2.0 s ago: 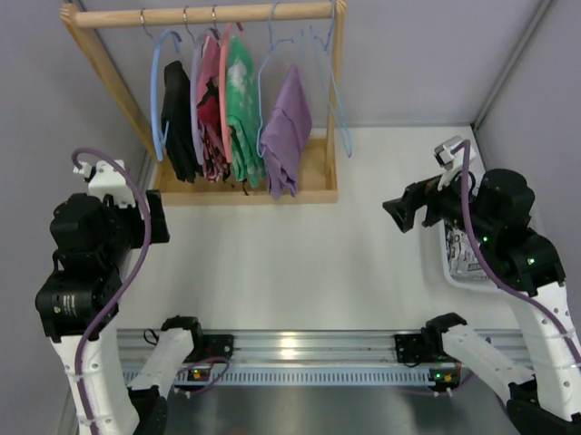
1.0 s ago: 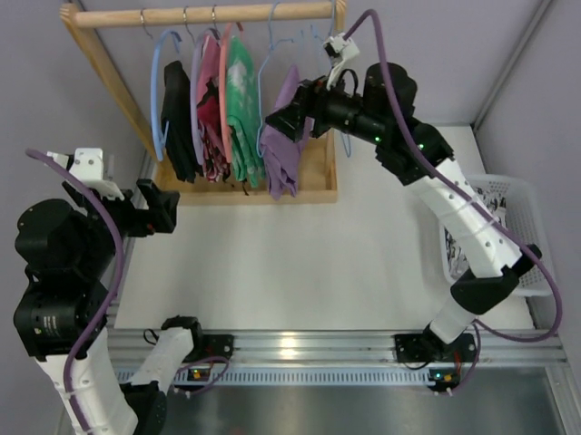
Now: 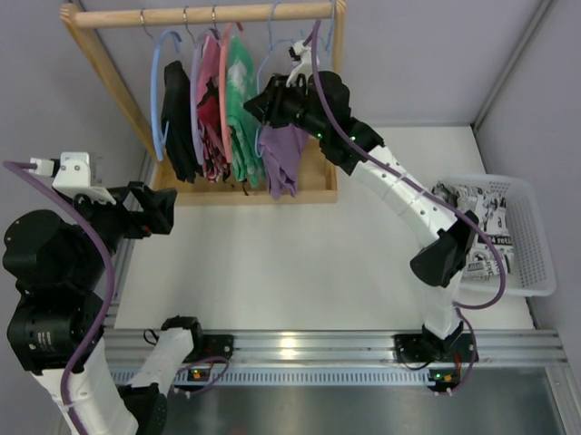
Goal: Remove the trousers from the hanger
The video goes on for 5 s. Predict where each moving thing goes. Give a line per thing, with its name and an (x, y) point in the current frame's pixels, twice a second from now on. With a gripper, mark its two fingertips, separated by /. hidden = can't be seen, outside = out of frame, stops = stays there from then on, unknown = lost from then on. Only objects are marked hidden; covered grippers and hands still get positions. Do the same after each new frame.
purple trousers: (285, 135) (282, 132) (276, 135) (284, 140) (297, 139) (303, 133) (316, 150) (323, 170) (325, 193) (317, 198) (315, 183)
light blue wire hanger: (276, 80) (274, 78) (270, 76) (277, 77) (289, 71) (296, 66) (310, 85) (317, 103) (318, 125) (311, 133) (308, 129)
robot's left gripper: (127, 187)/(172, 190) (128, 185)/(174, 187) (135, 177)/(178, 180) (137, 175)/(179, 178) (138, 173)/(180, 175) (139, 172)/(181, 174) (174, 147)/(205, 156) (255, 125)/(270, 126) (301, 130)/(311, 122) (320, 119)/(324, 114) (324, 119)/(325, 119)
robot's right gripper: (246, 104)/(251, 103) (254, 98)/(254, 98) (255, 92)/(255, 92) (268, 91)/(268, 91) (290, 80)/(290, 80) (297, 65)/(297, 65) (322, 87)/(322, 87) (330, 112)/(330, 112) (325, 136)/(325, 136) (315, 147)/(315, 147) (310, 151)/(317, 146)

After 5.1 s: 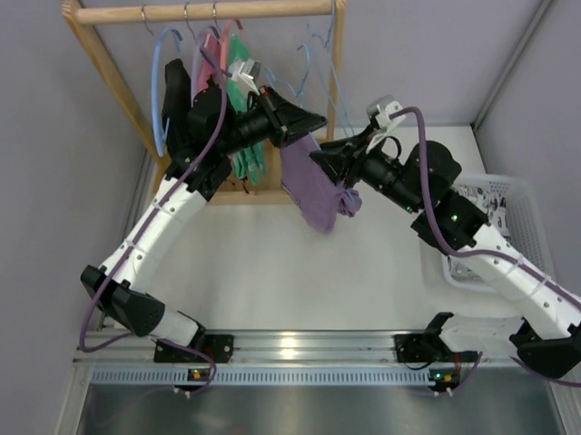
purple trousers: (315, 181) (308, 186) (307, 176) (307, 168) (302, 168) (302, 169) (299, 168) (299, 165) (306, 164) (324, 170) (340, 177)
light blue wire hanger: (308, 129) (304, 133) (304, 127) (302, 122) (300, 121) (300, 121) (298, 119) (297, 116) (301, 114) (308, 117) (311, 129)
robot's left gripper: (325, 120)/(325, 120) (320, 126)/(320, 126) (316, 116)/(316, 116) (317, 113)/(317, 113) (317, 112)/(317, 112) (317, 112)/(317, 112) (316, 111)/(316, 111) (315, 110)/(315, 110) (314, 105)/(314, 105) (311, 109)/(311, 109) (308, 125)/(308, 125)
robot's right gripper: (311, 152)/(319, 146) (367, 183)/(401, 153) (345, 234)/(370, 204) (325, 220)/(350, 191) (316, 207)/(342, 180) (311, 200)/(337, 171) (309, 213)/(331, 180) (309, 203)/(333, 173) (321, 178)/(329, 169) (343, 166)/(343, 165) (351, 160)/(352, 159)

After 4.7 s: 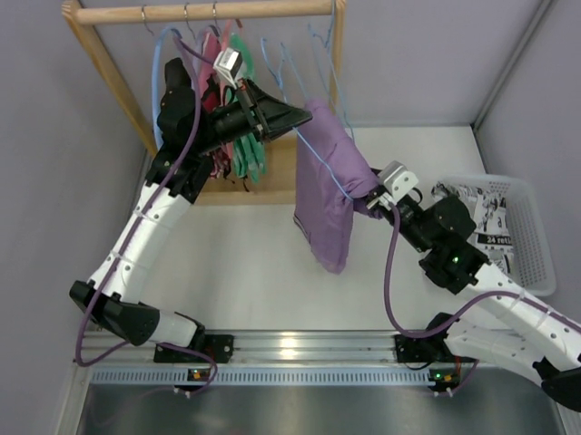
purple trousers: (332, 181) (347, 173) (346, 180) (336, 177) (306, 193) (298, 193) (308, 189) (299, 193) (302, 191) (303, 192) (335, 188)
light blue wire hanger: (313, 122) (309, 134) (307, 137) (291, 113) (275, 114) (275, 112) (277, 111) (277, 112) (277, 112) (280, 116) (303, 150)
robot's left gripper: (309, 114)/(309, 113) (305, 145)/(305, 144) (306, 157)/(306, 157) (285, 117)/(285, 116) (279, 109)/(280, 108) (282, 105)/(282, 105) (283, 106)/(283, 105) (284, 106)/(284, 106) (284, 106)/(284, 106) (286, 109)/(286, 108) (305, 156)/(305, 156)
robot's right gripper: (348, 163)/(349, 162) (361, 142)/(362, 141) (356, 138)/(356, 138) (366, 159)/(367, 158) (332, 191)/(340, 181) (312, 215)/(327, 190) (325, 192)/(341, 174) (323, 204)/(346, 173) (323, 200)/(346, 170) (329, 169)/(329, 169) (348, 143)/(348, 143)

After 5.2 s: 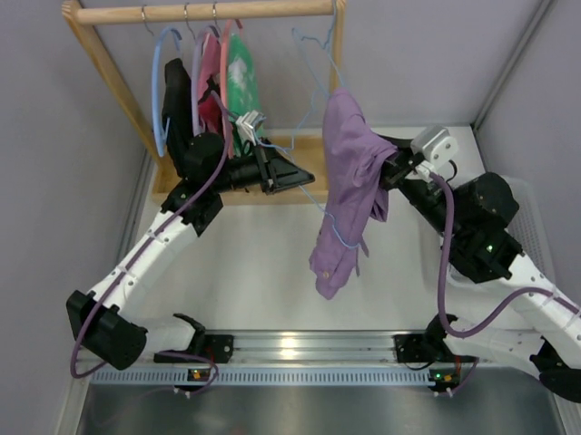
purple trousers: (350, 187) (357, 154) (404, 142) (499, 179) (510, 247) (479, 223) (470, 220) stops
light blue wire hanger: (313, 165) (310, 192) (310, 206) (309, 203) (308, 204) (305, 201) (304, 201) (300, 186) (296, 170) (295, 161) (295, 161)
robot's left gripper: (313, 176)/(313, 176) (309, 196)/(309, 195) (306, 211)/(307, 211) (305, 212)/(305, 212) (304, 214)/(304, 213) (301, 213)/(301, 213) (300, 214)/(300, 214) (300, 211)/(300, 211) (292, 187)/(293, 187) (296, 181)/(297, 181) (298, 179)/(299, 179)
robot's right gripper: (359, 131)/(359, 131) (367, 101)/(367, 101) (429, 64)/(429, 64) outside outside outside (529, 180)/(529, 180) (485, 190)/(518, 188) (488, 167)/(531, 164) (381, 183)/(398, 164) (297, 226)/(305, 205)

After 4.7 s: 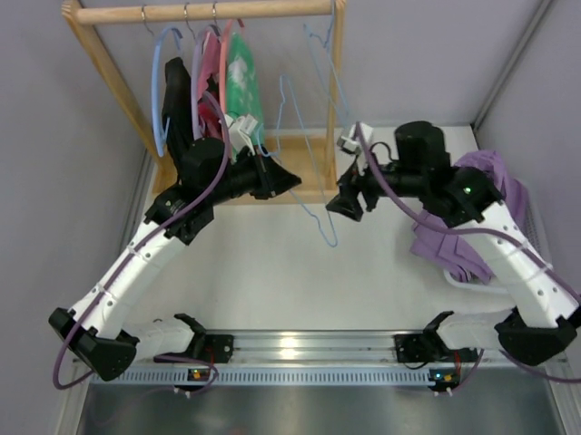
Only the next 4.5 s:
light blue wire hanger: (297, 162) (294, 160) (294, 158) (299, 138) (306, 99) (311, 73) (310, 68) (320, 71) (309, 72) (300, 75)
robot's left gripper: (298, 180)/(299, 180) (298, 178)/(299, 178) (290, 173)/(301, 174) (269, 165)/(297, 171) (257, 162)/(286, 172) (250, 165)/(279, 176) (249, 169)/(278, 179) (245, 185)/(275, 200) (229, 200)/(259, 217) (194, 213)/(228, 227)
robot's right gripper: (327, 205)/(338, 185) (294, 211)/(297, 202) (289, 204)/(289, 204) (300, 175)/(300, 175) (290, 114)/(290, 114) (299, 93)/(299, 93) (295, 90)/(301, 88) (301, 104)/(327, 93) (333, 126)/(363, 112) (385, 193)/(418, 178)

